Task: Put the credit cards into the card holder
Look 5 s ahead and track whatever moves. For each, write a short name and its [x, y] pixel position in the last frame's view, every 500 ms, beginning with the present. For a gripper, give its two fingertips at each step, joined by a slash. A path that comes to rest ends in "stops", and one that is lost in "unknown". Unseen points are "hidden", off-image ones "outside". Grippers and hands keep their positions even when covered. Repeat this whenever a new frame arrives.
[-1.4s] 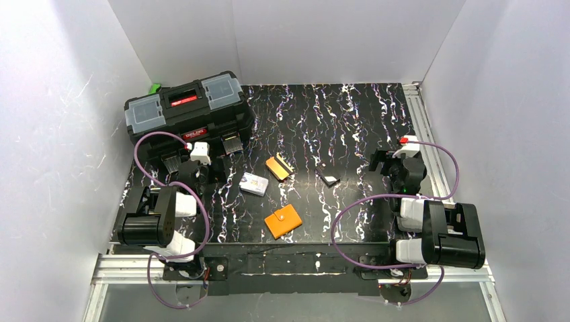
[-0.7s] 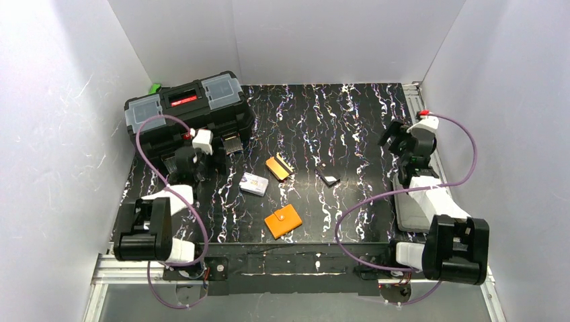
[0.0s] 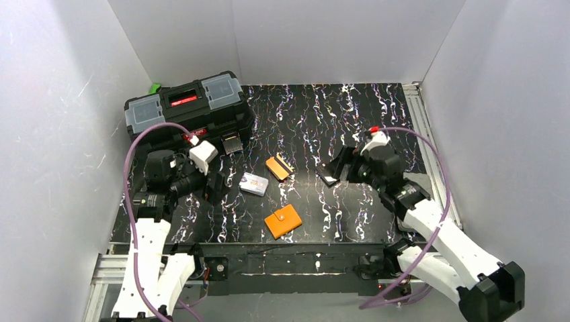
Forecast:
orange leather card holder: [283, 221] [283, 221] [283, 221] [284, 219] [285, 211] [277, 204] [272, 197] [271, 197] [269, 197] [268, 197] [267, 192]
robot's left gripper: [216, 174]/[234, 190] [227, 191]/[240, 212] [234, 192]/[244, 213] [235, 187]/[244, 210] [251, 189]/[254, 214] [266, 188]/[265, 210] [270, 183]/[267, 206] [267, 193]/[267, 194] [264, 196]/[264, 197] stops
robot's right gripper: [327, 165]/[348, 168] [299, 211]/[321, 204] [286, 219]/[303, 211] [288, 214]/[289, 214] [292, 205]/[292, 205] [292, 204]/[292, 204] [279, 195]/[279, 195] [278, 188]/[279, 187] [280, 192]/[293, 173] [271, 203]/[279, 182] [267, 195]/[273, 183]

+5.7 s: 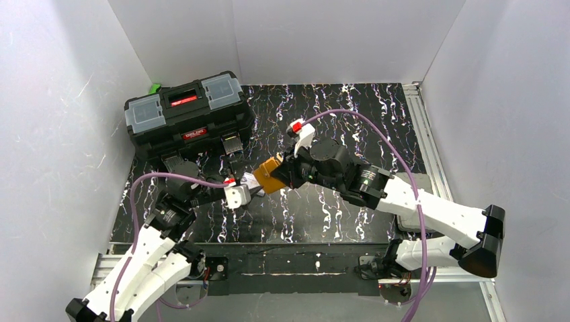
robot's left gripper: [261, 166]/[265, 187] [262, 163]/[265, 172] [264, 163]/[267, 171] [265, 163]/[267, 170] [261, 157]/[261, 157] [251, 162]/[257, 174] [261, 164]/[265, 175] [265, 166]/[266, 169] [262, 158]/[262, 158] [260, 168]/[260, 168] [262, 178]/[262, 178]
robot's right gripper: [273, 172]/[274, 171] [271, 168]/[272, 168] [268, 165]/[270, 165] [268, 164]/[270, 163] [267, 161]/[269, 161] [266, 166]/[268, 165] [267, 165]/[268, 165] [266, 165]/[267, 165] [264, 168]/[265, 167] [275, 187]/[277, 185] [277, 197]/[289, 180]

